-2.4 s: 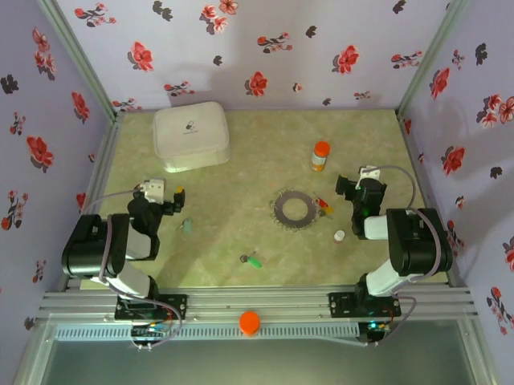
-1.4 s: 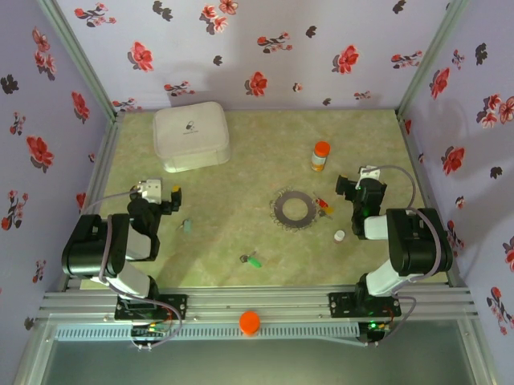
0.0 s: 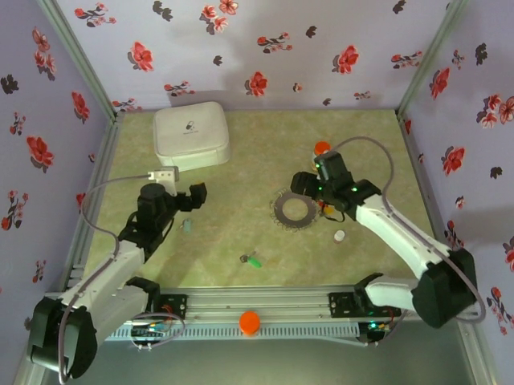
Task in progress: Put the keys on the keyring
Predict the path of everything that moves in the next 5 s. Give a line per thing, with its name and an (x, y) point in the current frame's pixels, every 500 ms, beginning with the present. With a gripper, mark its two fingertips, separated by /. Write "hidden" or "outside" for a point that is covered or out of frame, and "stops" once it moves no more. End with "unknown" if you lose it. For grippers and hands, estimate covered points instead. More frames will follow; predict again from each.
robot's left gripper: (174, 182)/(201, 182) (208, 196)/(232, 198) (225, 186)/(246, 187) (222, 191)/(244, 191) stops
robot's right gripper: (298, 182)/(319, 189) (283, 184)/(301, 186) (283, 185)/(297, 186) (276, 193)/(287, 192) (282, 189)/(292, 187) stops

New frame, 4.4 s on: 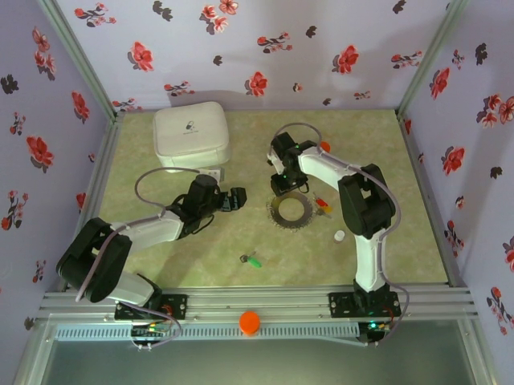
robot's left gripper: (221, 192)/(243, 191) (221, 193)/(242, 192) (221, 194)/(243, 193) (221, 194)/(243, 193) (221, 193)/(243, 192) (220, 194)/(242, 193) (220, 194)/(241, 192) (220, 193)/(241, 192) (243, 192)/(260, 192) (257, 198)/(270, 198) (263, 201)/(272, 201)
robot's right gripper: (279, 192)/(288, 187) (280, 193)/(288, 189) (284, 191)/(290, 188) (277, 182)/(288, 181) (281, 182)/(292, 182) (283, 187)/(290, 187) (285, 188)/(292, 188) (290, 186)/(299, 187) (285, 190)/(293, 193) (288, 190)/(295, 194) (286, 190)/(289, 191)

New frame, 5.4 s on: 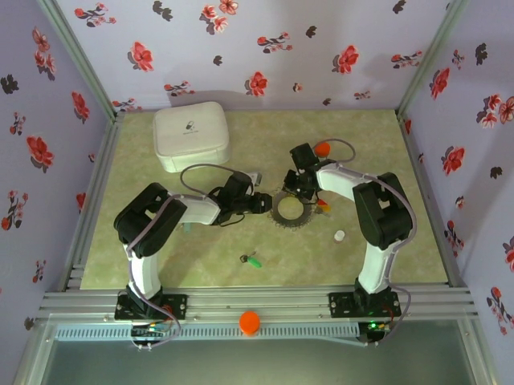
metal disc keyring with tagged keys: (291, 209) (290, 208) (290, 208) (290, 208) (290, 209) (290, 209) (289, 209) (288, 209) (288, 209) (286, 203) (272, 184)
robot's left gripper: (264, 202)/(272, 202) (265, 202)/(272, 202) (265, 202)/(272, 202) (265, 202)/(272, 202) (265, 202)/(272, 202) (265, 201)/(272, 201) (265, 201)/(271, 201) (265, 202)/(271, 202) (265, 202)/(271, 202) (243, 192)/(257, 193) (222, 155)/(231, 158)
robot's right gripper: (287, 190)/(292, 192) (286, 190)/(290, 192) (284, 188)/(287, 189) (283, 183)/(287, 185) (285, 188)/(291, 189) (286, 187)/(292, 188) (283, 189)/(289, 190) (280, 190)/(285, 190) (280, 191)/(283, 191) (282, 188)/(282, 188) (276, 164)/(276, 164)

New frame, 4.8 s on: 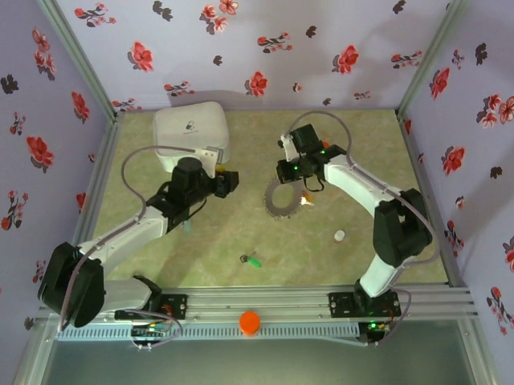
metal disc keyring with tagged keys: (283, 196) (261, 174) (261, 187) (263, 202) (265, 190) (266, 194) (263, 197) (260, 200) (259, 205) (260, 210) (261, 214)
robot's left gripper: (225, 169)/(237, 172) (228, 137)/(237, 145) (252, 161)/(259, 181) (261, 179)/(264, 198) (264, 187)/(267, 203) (263, 186)/(267, 203) (255, 193)/(259, 212) (249, 178)/(252, 191) (248, 181)/(251, 192) (258, 190)/(259, 200) (260, 196)/(260, 196)
robot's right gripper: (279, 174)/(280, 174) (268, 162)/(268, 161) (267, 167)/(267, 167) (265, 178)/(265, 178) (264, 177)/(264, 177) (264, 175)/(264, 175) (264, 176)/(264, 175) (263, 186)/(263, 186) (264, 189)/(264, 188) (262, 194)/(262, 193) (260, 195)/(260, 194)

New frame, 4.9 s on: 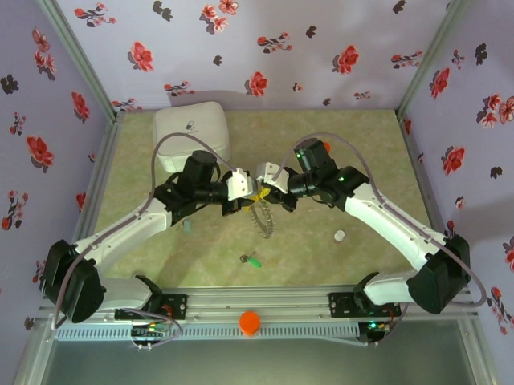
metal disc keyring with tagged keys: (261, 214) (262, 212) (260, 206) (258, 204) (257, 202) (259, 208) (261, 213) (262, 214) (261, 213) (257, 214) (255, 212)
robot's left gripper: (260, 196)/(260, 196) (256, 201)/(256, 201) (257, 192)/(257, 193) (257, 194)/(258, 194) (252, 181)/(253, 182) (258, 191)/(258, 191) (260, 195)/(260, 196) (260, 197)/(260, 198) (255, 188)/(258, 199) (254, 188)/(256, 197) (256, 198)/(256, 199)
robot's right gripper: (260, 195)/(260, 194) (273, 191)/(276, 182) (264, 199)/(265, 191) (261, 198)/(263, 189) (276, 187)/(283, 181) (273, 188)/(279, 181) (266, 200)/(268, 193) (263, 200)/(264, 194) (262, 198)/(262, 197) stops

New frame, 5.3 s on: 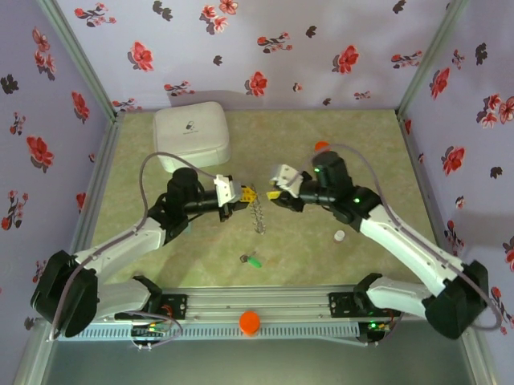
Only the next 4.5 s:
metal disc keyring with tagged keys: (256, 209) (260, 210) (258, 213) (259, 209) (258, 213) (257, 218) (255, 220) (256, 219) (260, 216) (262, 217)
robot's left gripper: (256, 196)/(256, 196) (256, 191)/(256, 192) (256, 193)/(256, 194) (252, 190)/(255, 202) (256, 194)/(257, 201) (252, 197)/(254, 208) (255, 202)/(255, 204) (256, 204)/(256, 204) (258, 200)/(259, 200) (259, 200)/(260, 200)
robot's right gripper: (268, 194)/(271, 184) (263, 194)/(266, 186) (258, 193)/(258, 192) (259, 195)/(259, 194) (262, 204)/(262, 203) (260, 202)/(260, 202) (258, 203)/(258, 202) (265, 202)/(266, 193) (264, 199)/(265, 191) (260, 198)/(261, 195)

